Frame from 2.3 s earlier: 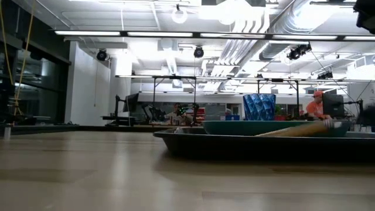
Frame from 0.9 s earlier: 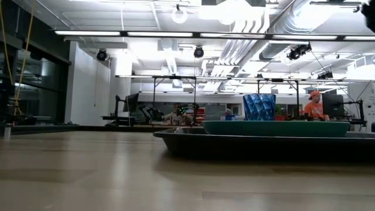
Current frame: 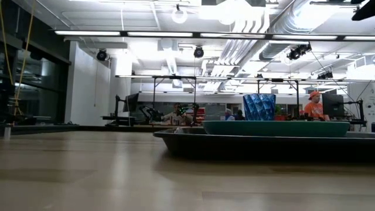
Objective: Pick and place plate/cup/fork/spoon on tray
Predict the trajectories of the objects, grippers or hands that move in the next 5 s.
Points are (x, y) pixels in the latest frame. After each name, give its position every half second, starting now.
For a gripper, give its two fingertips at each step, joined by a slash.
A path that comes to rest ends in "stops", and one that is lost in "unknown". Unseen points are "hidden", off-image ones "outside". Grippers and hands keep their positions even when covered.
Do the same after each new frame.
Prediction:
robot's left gripper: outside outside outside outside outside outside outside outside (99, 14)/(99, 14) (92, 32)/(92, 32) (92, 35)/(92, 35)
robot's right gripper: (354, 3)/(355, 17) outside outside outside outside outside outside outside outside outside outside

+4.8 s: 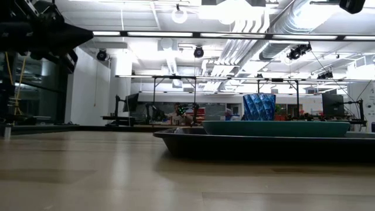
robot's right gripper: outside outside outside outside (316, 5)/(316, 5) (324, 8)/(324, 8) (333, 28)/(333, 28) (328, 30)/(328, 30) stops

